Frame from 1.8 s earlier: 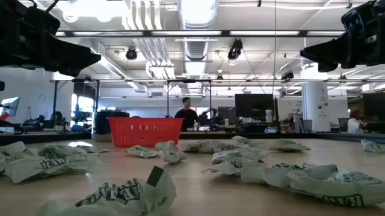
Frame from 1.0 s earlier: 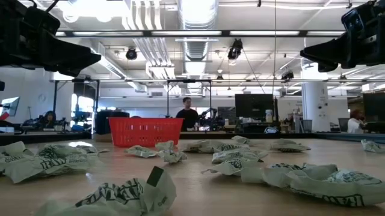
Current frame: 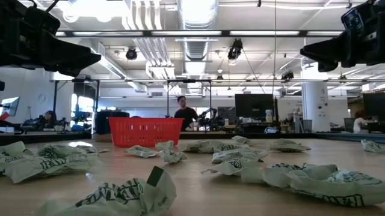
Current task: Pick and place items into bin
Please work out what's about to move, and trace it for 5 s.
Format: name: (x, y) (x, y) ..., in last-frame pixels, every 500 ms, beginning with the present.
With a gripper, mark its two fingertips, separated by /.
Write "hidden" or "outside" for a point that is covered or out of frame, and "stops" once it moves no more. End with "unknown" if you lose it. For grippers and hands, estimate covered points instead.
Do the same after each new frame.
robot's left gripper: (99, 66)/(90, 62) (99, 66)/(90, 62) (99, 65)/(90, 61) (101, 45)/(93, 34) (103, 28)/(95, 19) (125, 33)/(118, 28) (140, 51)/(134, 48) (137, 51)/(130, 47) (134, 52)/(128, 48) (134, 52)/(127, 49) (134, 55)/(127, 52)
robot's right gripper: (303, 50)/(301, 52) (303, 38)/(301, 41) (303, 38)/(301, 41) (304, 42)/(301, 45) (288, 27)/(285, 29) (296, 67)/(293, 68) (280, 105)/(278, 105) (251, 127)/(251, 124) (245, 142)/(247, 140) (242, 133)/(243, 133) (243, 137)/(243, 135)

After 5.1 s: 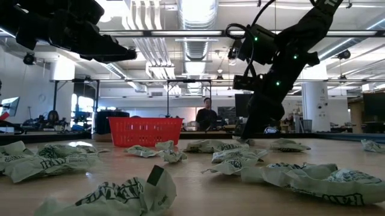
crumpled paper packet: (243, 141) (242, 140) (197, 97) (170, 107) hidden hidden hidden hidden hidden hidden hidden
crumpled paper packet: (91, 150) (91, 150) (91, 150) (91, 150) (91, 150) (91, 150) (91, 150) (91, 150) (91, 150) (84, 145) (130, 86)
robot's left gripper: (134, 56)/(127, 53) (134, 56)/(127, 53) (134, 56)/(127, 52) (133, 57)/(127, 53) (131, 64)/(123, 61) (106, 92)/(96, 88) (87, 127)/(78, 127) (88, 147)/(80, 148) (86, 146)/(80, 147) (77, 142)/(77, 142) (122, 86)/(122, 86)
robot's right gripper: (243, 139)/(244, 137) (244, 142)/(244, 142) (197, 99)/(197, 99) (158, 108)/(158, 108) (163, 113)/(164, 111) (192, 87)/(189, 85) (232, 88)/(228, 88) (252, 78)/(248, 79) (262, 93)/(259, 94) (261, 92)/(258, 92) (259, 91)/(257, 91)

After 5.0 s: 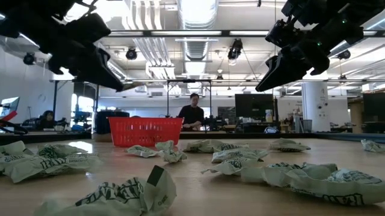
crumpled paper packet: (284, 143) (284, 143) (284, 143) (284, 144) (284, 141) (252, 114) (201, 74) (162, 92) hidden hidden hidden
robot's left gripper: (122, 86)/(122, 86) (132, 102)/(132, 102) (140, 96)/(140, 101) (140, 89)/(140, 93) (140, 87)/(140, 90) (134, 88)/(132, 91) (104, 96)/(95, 94) (69, 94)/(52, 86) (65, 104)/(49, 98) (57, 147)/(42, 151) (52, 149)/(47, 151)
robot's right gripper: (259, 91)/(257, 91) (260, 91)/(258, 92) (274, 103)/(269, 104) (284, 139)/(278, 139) (282, 149)/(279, 149) (248, 113)/(247, 113) (199, 74)/(199, 74) (161, 99)/(161, 99) (163, 107)/(165, 104) (173, 91)/(173, 89) (202, 87)/(199, 86)

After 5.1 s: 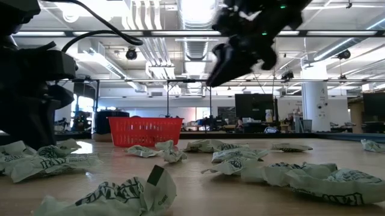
crumpled paper packet: (62, 148) (100, 104) (128, 92) hidden hidden hidden hidden hidden hidden hidden hidden
crumpled paper packet: (374, 146) (374, 146) (374, 146) (374, 146) (374, 146) (375, 147) (377, 147) (376, 146) (313, 105) (257, 57) (215, 66)
robot's left gripper: (51, 150)/(50, 150) (95, 102)/(95, 102) (123, 92)/(123, 92) (128, 101)/(128, 103) (130, 95)/(129, 101) (132, 92)/(131, 97) (132, 93)/(131, 98) (132, 92)/(131, 97) (130, 93)/(130, 98) (121, 102)/(115, 104) (106, 102)/(97, 101)
robot's right gripper: (212, 86)/(209, 85) (261, 77)/(257, 78) (291, 96)/(287, 98) (305, 110)/(300, 111) (364, 129)/(354, 131) (373, 132)/(364, 133) (381, 145)/(367, 145) (378, 148)/(373, 148) (319, 113)/(319, 113) (247, 49)/(247, 49) (216, 66)/(216, 66)

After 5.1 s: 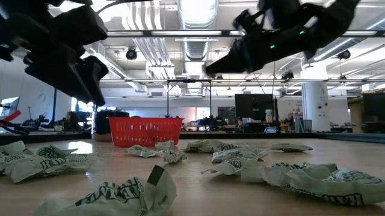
crumpled paper packet: (10, 151) (10, 151) (10, 151) (10, 151) (10, 152) (19, 134) (91, 95) (125, 93) (138, 101) (143, 109) hidden
robot's left gripper: (100, 104)/(90, 102) (59, 105)/(41, 96) (41, 115)/(23, 108) (14, 126)/outside (17, 160)/outside (29, 136)/(28, 136) (112, 85)/(112, 85) (136, 83)/(136, 83) (149, 91)/(149, 91) (151, 104)/(151, 104) (151, 105)/(151, 106)
robot's right gripper: (204, 72)/(204, 72) (166, 98)/(166, 98) (163, 99)/(164, 98) (184, 100)/(184, 99) (187, 102)/(188, 101) (188, 102)/(188, 101) (193, 110)/(193, 109) (198, 115)/(198, 115) (209, 115)/(209, 114) (232, 105)/(230, 105) (247, 107)/(243, 108)

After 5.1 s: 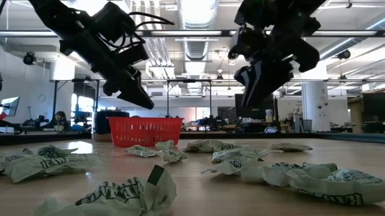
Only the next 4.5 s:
crumpled paper packet: (292, 148) (292, 148) (292, 148) (292, 148) (289, 147) (285, 145) (235, 126) (184, 107) hidden hidden
robot's left gripper: (150, 105)/(150, 107) (140, 86)/(137, 85) (134, 79)/(130, 77) (125, 84)/(121, 82) (118, 82)/(114, 79) (113, 80)/(108, 77) (85, 84)/(77, 80) (53, 90)/(43, 86) (43, 90)/(31, 84) outside
robot's right gripper: (250, 107)/(246, 109) (293, 136)/(286, 137) (280, 141)/(271, 141) (286, 141)/(275, 141) (287, 147)/(278, 146) (279, 147)/(278, 146) (206, 80)/(206, 80) (165, 84)/(165, 84) (158, 106)/(159, 106) (194, 86)/(191, 85)

